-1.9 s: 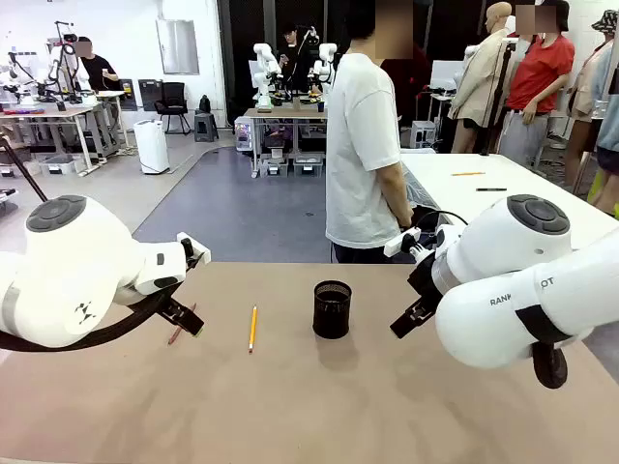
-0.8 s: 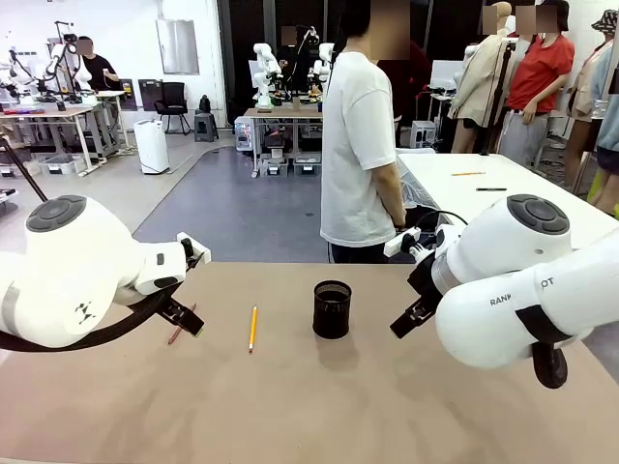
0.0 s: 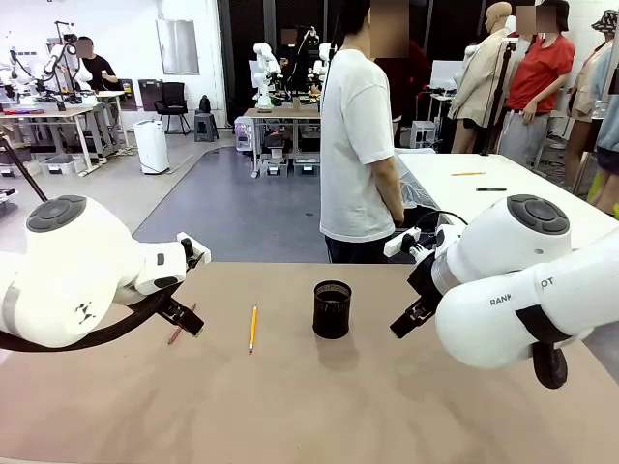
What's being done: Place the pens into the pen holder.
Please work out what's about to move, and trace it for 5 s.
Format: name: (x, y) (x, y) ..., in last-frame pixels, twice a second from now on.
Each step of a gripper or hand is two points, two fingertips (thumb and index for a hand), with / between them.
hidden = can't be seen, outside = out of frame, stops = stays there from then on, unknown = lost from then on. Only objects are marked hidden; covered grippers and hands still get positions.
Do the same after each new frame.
hand on the left: (402, 221)/(399, 227) (404, 220)/(400, 226) (406, 218)/(402, 224) (407, 222)/(403, 228) (407, 227)/(403, 233) (405, 238)/(400, 245) (404, 246)/(398, 253) (402, 247)/(396, 253) (400, 248)/(395, 254) (403, 248)/(397, 254) (406, 248)/(400, 254)
robot's left gripper: (198, 333)/(167, 312) (199, 333)/(168, 313) (219, 343)/(191, 324) (193, 307)/(179, 288) (163, 268)/(155, 244) (140, 240)/(134, 216) (131, 222)/(124, 199) (131, 206)/(122, 184) stops
robot's right gripper: (424, 311)/(394, 333) (424, 312)/(394, 334) (401, 325)/(371, 345) (399, 286)/(373, 303) (415, 241)/(395, 255) (445, 211)/(430, 223) (462, 194)/(451, 207) (474, 188)/(464, 200) stops

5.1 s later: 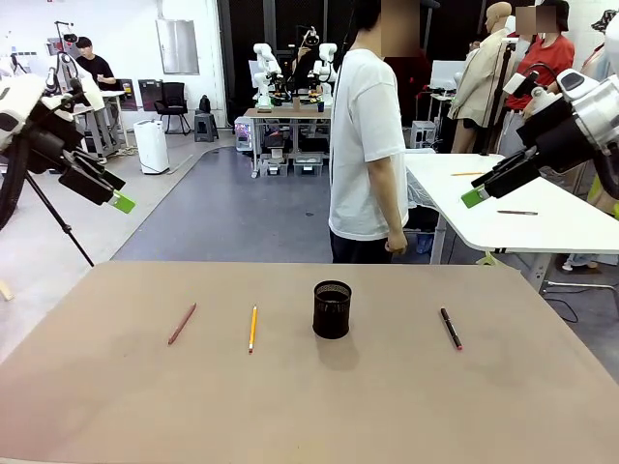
black pen with red end: hidden (491, 189) (491, 189) hidden hidden hidden hidden hidden (430, 169) (428, 165) hidden
yellow pencil: (468, 174) (468, 174) (468, 174) (465, 157) (440, 164) (431, 171) (432, 178) (428, 176) (422, 171) (418, 169) hidden
hand on the left: (406, 248)/(400, 254) (400, 250)/(395, 256) (385, 251)/(378, 257) (410, 219)/(407, 228) (425, 179)/(427, 185) (429, 173)/(431, 178) (430, 181)/(431, 187) (430, 176)/(430, 182) (429, 168)/(430, 175) (429, 167)/(430, 174) (491, 203)/(498, 210)
hand on the right: outside (427, 165)/(436, 164) (452, 170)/(460, 171) (455, 160)/(462, 158) (426, 168)/(433, 168) (421, 171)/(429, 172) (464, 177)/(474, 180) (454, 175)/(464, 178) (428, 171)/(437, 173) (426, 168)/(434, 170) (406, 162)/(411, 162)
robot's right gripper: (473, 190)/(463, 203) (485, 203)/(467, 213) (517, 253)/(482, 269) (512, 270)/(476, 283) (507, 269)/(471, 282) (480, 284)/(443, 291) (467, 307)/(430, 310) (458, 313)/(421, 314) (455, 312)/(418, 312) (460, 320)/(422, 318) (456, 323)/(428, 322)

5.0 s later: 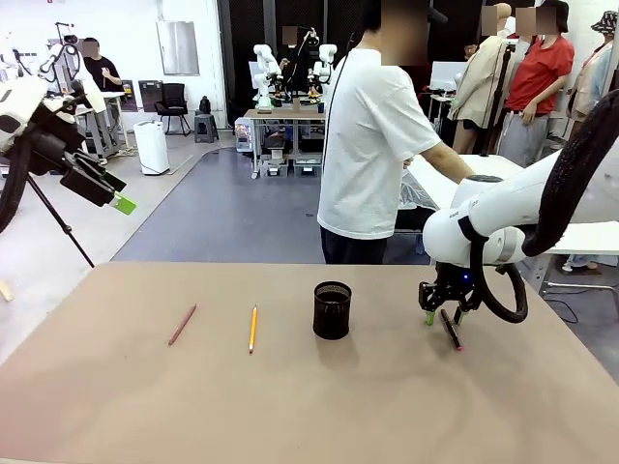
black pen with red end: (451, 329) (450, 329) (438, 312) (418, 283) (399, 253) (408, 241) (426, 234) (443, 226) (460, 220) stops
black pen with red end: hidden (414, 160) (411, 161) (406, 163) (400, 164) (378, 178) (351, 194) (324, 211) (307, 218) (314, 250) (320, 283)
yellow pencil: hidden hidden hidden hidden hidden hidden hidden (386, 202) (399, 203) (385, 202) (370, 201)
reddish-brown pencil: hidden hidden hidden hidden hidden hidden hidden (383, 206) (398, 206) (387, 205) (376, 203)
hand on the left: (491, 203)/(498, 210) (452, 176)/(457, 183) (429, 164)/(433, 171) (418, 163)/(421, 170) (407, 162)/(409, 168) (380, 172)/(382, 179) (349, 184)/(351, 192) (318, 197)/(320, 205) (299, 194)/(298, 203) (318, 195)/(318, 203) (338, 195)/(338, 202)
hand on the right: (406, 162)/(411, 162) (406, 158)/(413, 155) (405, 157)/(412, 154) (402, 158)/(410, 157) (400, 160)/(408, 161) (395, 172)/(398, 175) (389, 186)/(387, 193) (383, 200)/(375, 210) (398, 199)/(393, 210) (385, 198)/(380, 207) (373, 197)/(368, 205)
robot's right gripper: (456, 323)/(428, 322) (447, 322)/(437, 322) (428, 312)/(423, 311) (385, 259)/(382, 258) (388, 235)/(386, 236) (380, 244)/(379, 245) (394, 226)/(393, 228) (437, 213)/(437, 215) (456, 207)/(457, 209) stops

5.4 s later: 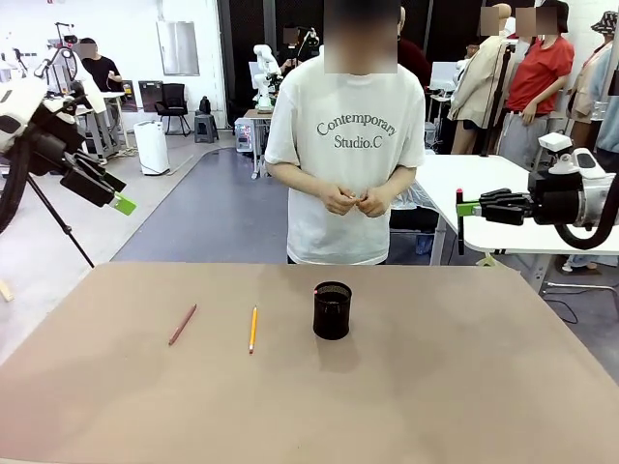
yellow pencil: (358, 200) (322, 207) (315, 279) (319, 295) stops
reddish-brown pencil: (368, 202) (399, 210) (401, 204) (389, 207) (357, 210) (316, 235) (322, 285) (323, 295) stops
hand on the left: (353, 195)/(354, 202) (304, 193)/(303, 201) (303, 252)/(299, 260) (302, 259)/(290, 270) (341, 214)/(339, 221) (305, 212)/(302, 218) (307, 249)/(316, 247) (308, 258)/(304, 263) (309, 259)/(302, 265) (300, 258)/(297, 264) outside
hand on the right: (364, 196)/(358, 203) (399, 204)/(394, 215) (398, 200)/(395, 212) (387, 201)/(379, 212) (359, 207)/(353, 216) (385, 244)/(389, 253) (394, 252)/(395, 260) (399, 256)/(401, 263) (400, 256)/(403, 263) (397, 255)/(398, 262) outside

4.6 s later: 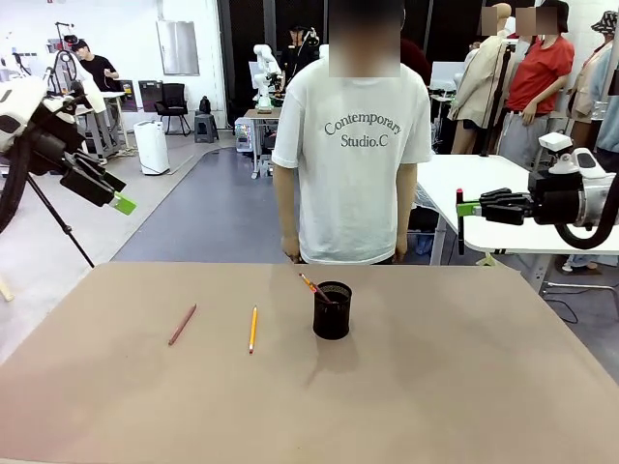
black pen with red end: (460, 221) (460, 221) (424, 237) (388, 252) (375, 260) (377, 261) (369, 259) (351, 257) (344, 265) (342, 281) (341, 299)
robot's right gripper: (456, 208)/(456, 210) (455, 208)/(456, 210) (424, 216)/(425, 217) (386, 246)/(388, 248) (372, 248)/(374, 251) (375, 249)/(376, 251) (368, 247)/(369, 249) (347, 244)/(349, 247) (340, 252)/(342, 255) (338, 260)/(339, 263) (338, 255)/(343, 266)

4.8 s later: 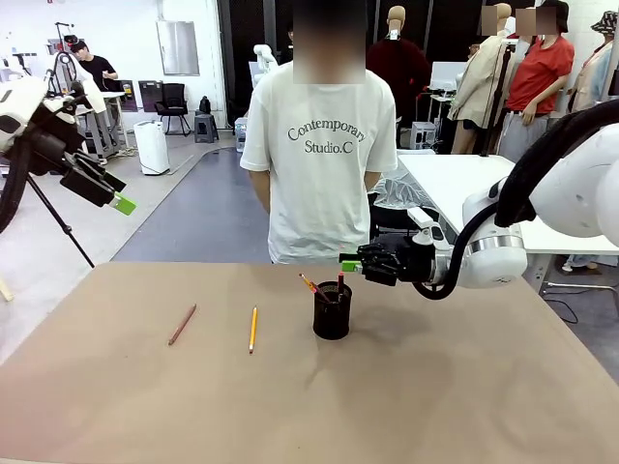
robot's right gripper: (337, 258)/(340, 266) (340, 251)/(348, 268) (349, 247)/(360, 268) (367, 237)/(380, 257) (408, 217)/(420, 236) (436, 222)/(448, 239) stops

